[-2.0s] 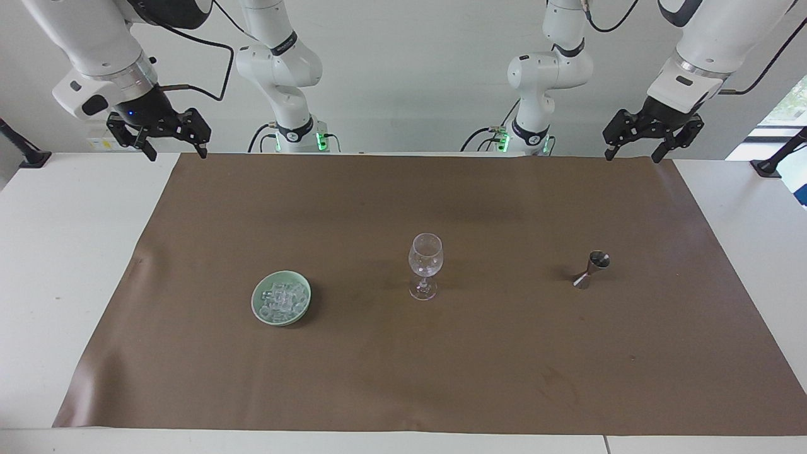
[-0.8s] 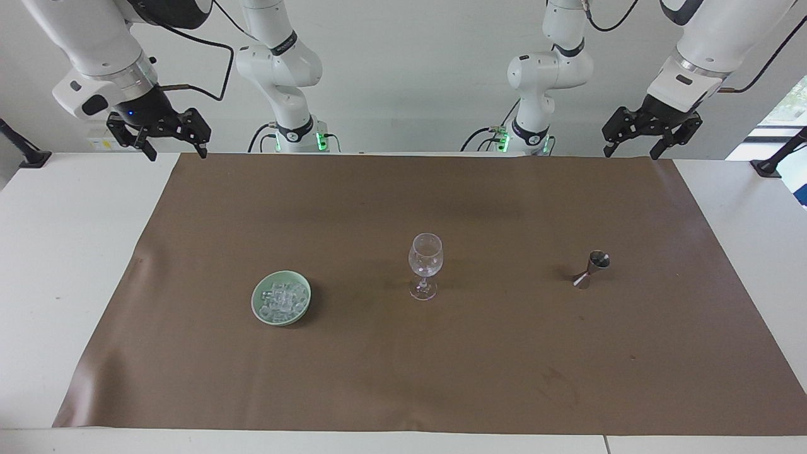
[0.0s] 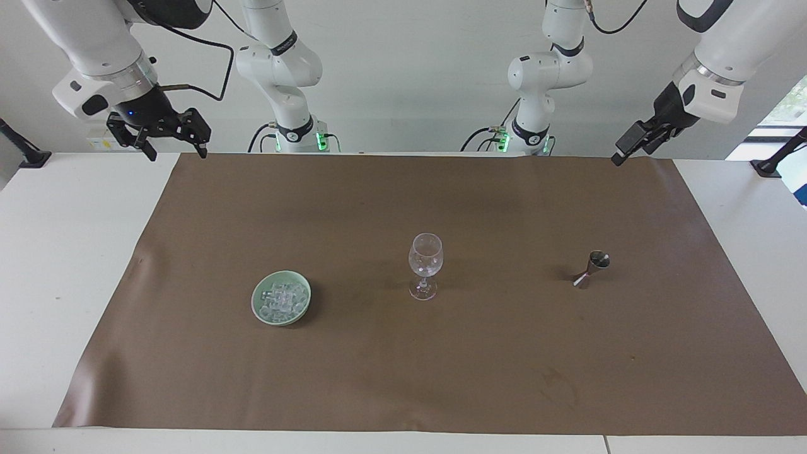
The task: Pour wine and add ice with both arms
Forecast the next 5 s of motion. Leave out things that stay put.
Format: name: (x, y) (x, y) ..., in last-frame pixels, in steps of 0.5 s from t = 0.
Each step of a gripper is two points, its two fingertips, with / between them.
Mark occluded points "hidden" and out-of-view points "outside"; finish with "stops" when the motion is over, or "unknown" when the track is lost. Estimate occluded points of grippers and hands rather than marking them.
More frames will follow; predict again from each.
robot's left gripper: (619, 161)/(648, 150) (636, 174)/(652, 158) (654, 198)/(654, 175) (667, 221)/(655, 194) (663, 248)/(641, 220) (649, 257)/(622, 231) (634, 265)/(607, 239) (612, 276)/(585, 250) (611, 281)/(582, 256) (607, 284)/(578, 260) (605, 285)/(578, 263)

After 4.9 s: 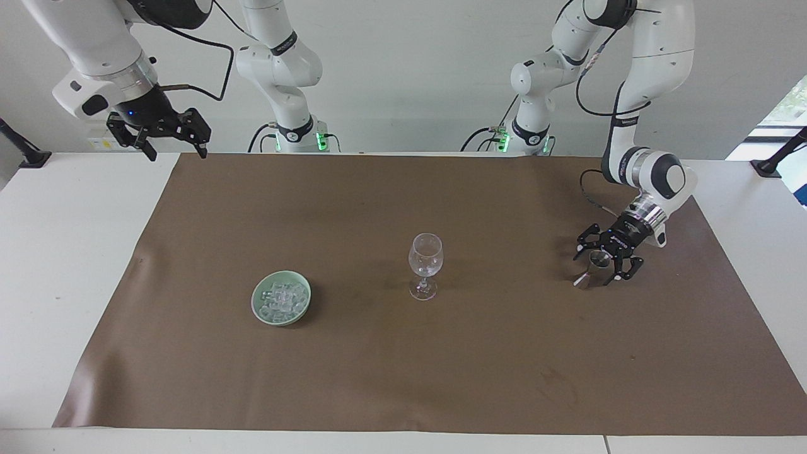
metal jigger: (591, 269) (591, 269) (591, 269) (591, 269) (591, 269) (591, 269) (592, 269) (593, 271) (583, 266) (556, 258) (525, 250)
robot's left gripper: (607, 285)/(579, 262) (603, 286)/(577, 265) (600, 285)/(578, 268) (599, 285)/(579, 269) (598, 284)/(581, 271) (594, 282)/(584, 274) (593, 281)/(586, 276) (595, 282)/(588, 277) (585, 280)/(577, 273) (558, 272)/(551, 266) (528, 265)/(521, 258)

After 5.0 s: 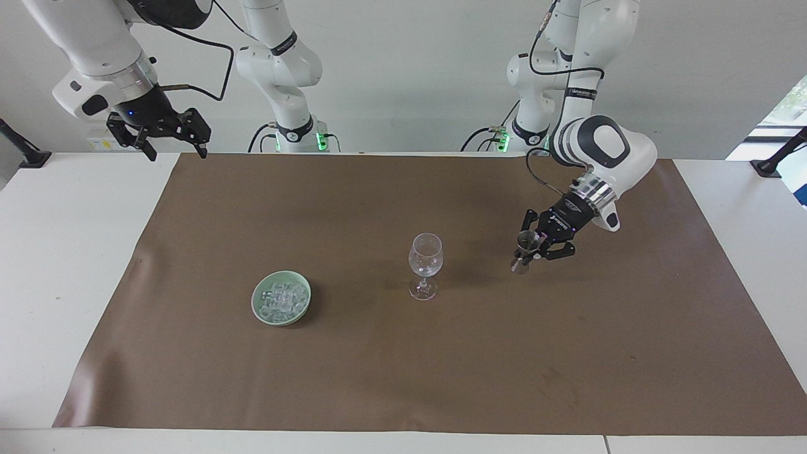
metal jigger: (525, 250) (503, 238) (486, 231) (481, 228) (478, 228) (473, 233) (467, 237) (460, 236) (456, 236) stops
robot's left gripper: (527, 264)/(520, 258) (504, 252)/(497, 246) (485, 244)/(479, 238) (482, 241)/(477, 234) (482, 241)/(477, 234) (473, 247)/(468, 240) (470, 251)/(465, 244) (464, 251)/(459, 244) (459, 249)/(455, 242) stops

